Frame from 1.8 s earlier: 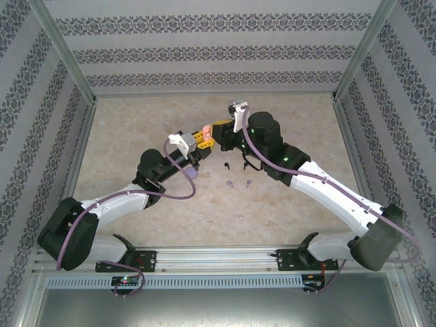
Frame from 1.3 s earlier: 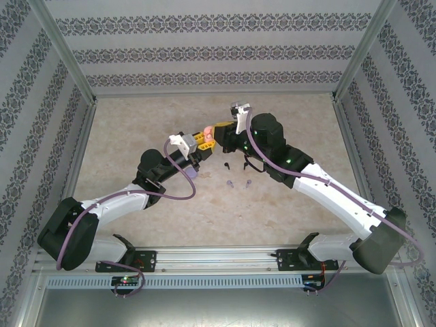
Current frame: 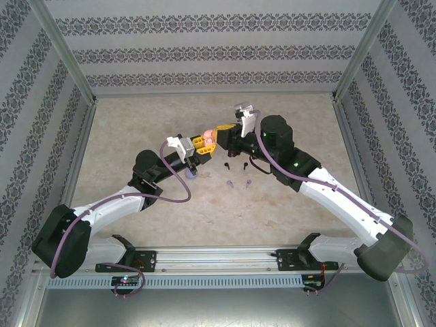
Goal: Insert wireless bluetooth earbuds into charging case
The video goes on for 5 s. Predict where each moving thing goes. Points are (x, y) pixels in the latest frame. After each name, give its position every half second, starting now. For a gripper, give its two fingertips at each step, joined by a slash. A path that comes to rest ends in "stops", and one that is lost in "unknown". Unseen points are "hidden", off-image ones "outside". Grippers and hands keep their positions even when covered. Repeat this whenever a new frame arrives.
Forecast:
pink earbud charging case: (209, 138) (208, 137) (209, 138) (210, 138) (210, 138) (211, 138) (212, 139) (213, 140) (214, 140) (216, 140) (219, 143)
pink earbud: (211, 139) (210, 138) (211, 140) (212, 140) (212, 140) (213, 140) hidden hidden hidden (221, 143) hidden
robot's right gripper: (213, 132)/(215, 131) (212, 131)/(214, 130) (214, 132)/(216, 131) (213, 135)/(214, 134) (214, 134)/(216, 133) (214, 134)/(216, 133) (213, 136)/(215, 135) (214, 138)/(217, 137) (212, 137)/(223, 132) (226, 115)/(234, 113) (215, 127)/(215, 127)

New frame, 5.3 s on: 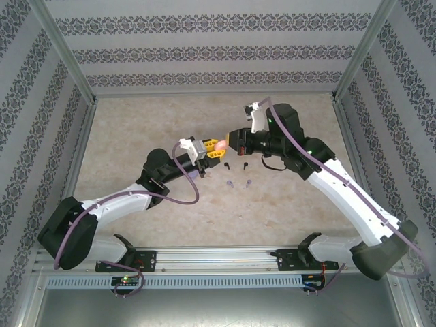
pink earbud charging case: (221, 146) (234, 133) (245, 133) hidden (245, 147) hidden hidden hidden hidden hidden hidden
robot's left gripper: (223, 145)/(225, 149) (234, 130)/(237, 133) (248, 144)/(251, 144) (248, 146)/(252, 145) (239, 148)/(247, 146) (222, 127)/(232, 126) (166, 124)/(181, 119) (176, 149)/(189, 144) (188, 160)/(201, 155) (191, 168)/(204, 163) (183, 161)/(197, 155)
robot's right gripper: (226, 138)/(226, 138) (259, 142)/(268, 145) (264, 145)/(275, 150) (264, 143)/(277, 149) (264, 135)/(279, 142) (246, 144)/(262, 150) (199, 159)/(216, 162) (203, 153)/(222, 157) (219, 144)/(243, 150) (222, 147)/(245, 154) (216, 153)/(237, 159)

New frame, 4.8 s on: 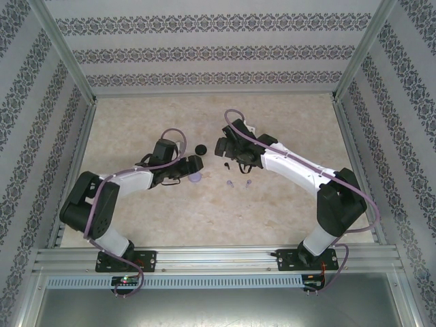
purple earbud charging case: (195, 176) (195, 176) (195, 176) (195, 176) (195, 176) (196, 174) (201, 162) (206, 150) (207, 145) stops
robot's left gripper: (190, 169)/(203, 164) (162, 146)/(181, 137) (141, 145)/(156, 129) (140, 146)/(153, 129) (140, 146)/(153, 129) (145, 148)/(157, 132) (151, 148)/(163, 132) (164, 152)/(175, 141) (190, 156)/(198, 153) (202, 148)/(207, 147) (206, 146)/(209, 145)
robot's right gripper: (221, 149)/(244, 155) (200, 162)/(219, 169) (190, 165)/(207, 176) (188, 167)/(203, 177) (188, 171)/(201, 179) (189, 172)/(201, 180) (190, 173)/(199, 178) (202, 146)/(210, 152) (203, 140)/(210, 147) stops

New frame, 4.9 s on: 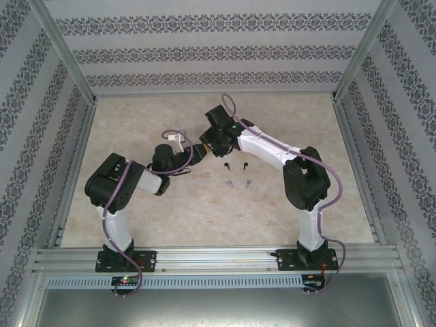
purple earbud charging case: (207, 146) (207, 144) (207, 143) (212, 137) (213, 138) stops
robot's left gripper: (205, 147)/(209, 146) (207, 145)/(209, 144) (207, 144)/(209, 143) (214, 138)/(215, 138) stops
robot's right gripper: (203, 141)/(210, 149) (203, 140)/(209, 148) (215, 125)/(227, 138) (220, 139)/(229, 143) (220, 138)/(228, 141) (216, 136)/(223, 137) (221, 139)/(227, 141) (226, 141)/(233, 143) (219, 129)/(229, 139) (209, 127)/(214, 140) (210, 129)/(213, 136)

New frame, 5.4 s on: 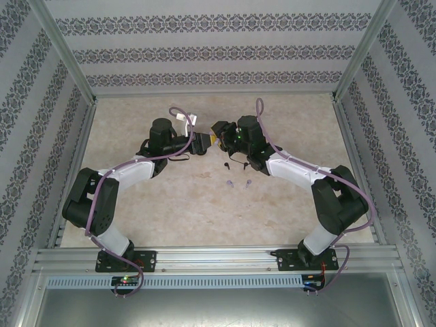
purple earbud charging case: (216, 139) (215, 138) (217, 136) (219, 135) (219, 136) (219, 134) (219, 132) (219, 132) (224, 128) (228, 128) (224, 133)
robot's left gripper: (213, 137)/(216, 138) (214, 138)/(216, 138) (218, 133)/(219, 133) (218, 135)/(220, 136) (219, 136)/(220, 137) (219, 134)/(220, 134) (219, 132)/(221, 133) (219, 132)/(220, 132) (216, 132)/(223, 134) (214, 117)/(220, 122) (214, 135)/(219, 139)
robot's right gripper: (211, 128)/(213, 135) (213, 124)/(219, 139) (227, 129)/(235, 135) (220, 132)/(227, 135) (230, 138)/(236, 141) (227, 138)/(231, 140) (223, 136)/(226, 138) (222, 134)/(223, 134) (227, 131)/(227, 131) (232, 130)/(232, 130) (226, 141)/(226, 141)

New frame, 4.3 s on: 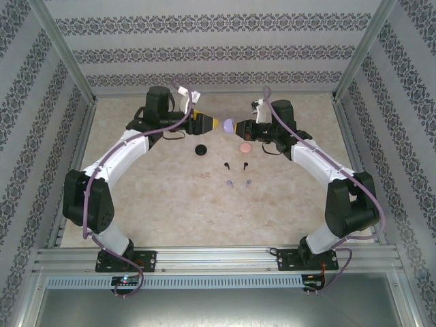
purple earbud charging case: (230, 126) (226, 131) (221, 137) (218, 140) (217, 140) (215, 139) (204, 128) (190, 125) (183, 117) (181, 114) (182, 114)
robot's left gripper: (211, 118)/(218, 122) (214, 133)/(219, 136) (216, 138)/(220, 141) (216, 141)/(219, 143) (217, 143)/(219, 144) (217, 146)/(218, 147) (204, 127)/(206, 129) (192, 128)/(195, 129) (186, 118)/(189, 119) stops
robot's right gripper: (232, 128)/(232, 128) (230, 138)/(230, 138) (223, 141)/(223, 141) (221, 140)/(221, 140) (221, 141)/(221, 141) (222, 141)/(230, 138) (226, 166)/(237, 163) (224, 182)/(235, 179) (223, 183)/(233, 179) stops

